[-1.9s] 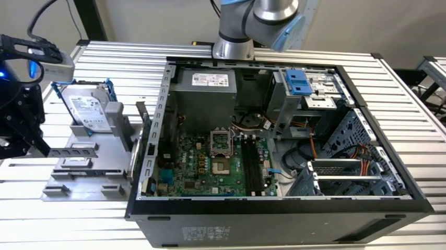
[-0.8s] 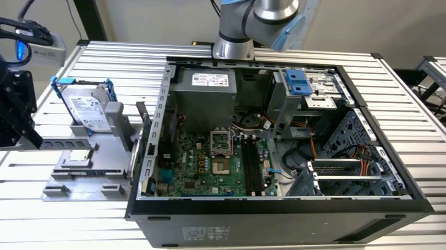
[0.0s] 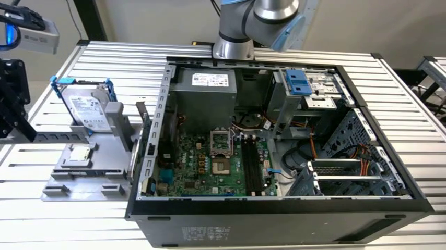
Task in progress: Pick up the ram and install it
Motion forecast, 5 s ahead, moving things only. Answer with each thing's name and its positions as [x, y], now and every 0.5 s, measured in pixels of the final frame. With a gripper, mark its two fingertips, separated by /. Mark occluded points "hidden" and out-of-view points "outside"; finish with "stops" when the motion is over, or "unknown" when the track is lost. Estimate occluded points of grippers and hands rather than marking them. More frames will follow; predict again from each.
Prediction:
RAM stick: [40, 137] [37, 134] [34, 131] [31, 128] [31, 128] [33, 128] [39, 128] [48, 128] [59, 128] [71, 128] [85, 128]
gripper: [29, 137]/[29, 137] [25, 133]/[25, 133] [21, 129]/[21, 129] [21, 128]/[21, 128] [20, 128]/[20, 128] [22, 128]/[22, 128] [28, 128]/[28, 128] [38, 128]/[38, 128] [49, 128]/[49, 128] [61, 128]/[61, 128] [75, 128]/[75, 128]

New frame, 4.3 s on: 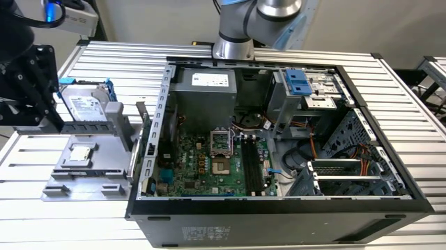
RAM stick: [66, 128] [80, 128] [94, 128] [108, 128] [122, 128] [137, 128] [151, 128] [167, 128] [182, 128] [195, 128] [208, 128]
gripper: [56, 128]/[56, 128] [70, 128]/[70, 128] [85, 128]/[85, 128] [100, 128]/[100, 128] [115, 129]/[115, 129] [130, 129]/[130, 129] [144, 129]/[144, 129] [159, 129]/[159, 129] [174, 129]/[174, 129] [189, 129]/[189, 129] [203, 129]/[203, 129]

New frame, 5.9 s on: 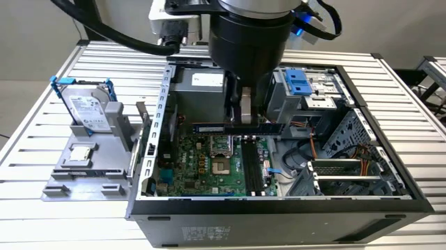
RAM stick: [238, 128] [253, 129] [265, 129] [277, 129] [281, 129] [284, 129] [284, 128] [282, 123] [279, 116] [277, 109] [276, 104]
gripper: [230, 129]/[230, 129] [245, 130]/[245, 130] [256, 130]/[256, 130] [267, 130]/[267, 130] [274, 129]/[274, 129] [274, 129]/[274, 129] [274, 129]/[274, 129] [273, 124]/[273, 124] [271, 117]/[271, 117] [269, 109]/[269, 109] [267, 102]/[267, 102]

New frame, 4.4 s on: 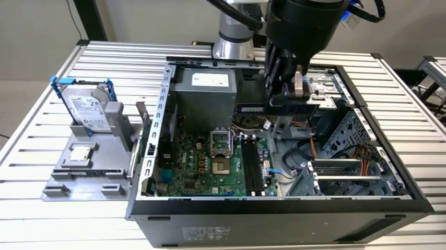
RAM stick: [277, 110] [276, 105] [275, 100] [274, 96] [272, 91] stops
gripper: [269, 111]/[269, 111] [268, 104]/[268, 104] [266, 98]/[266, 98] [265, 93]/[265, 93] stops

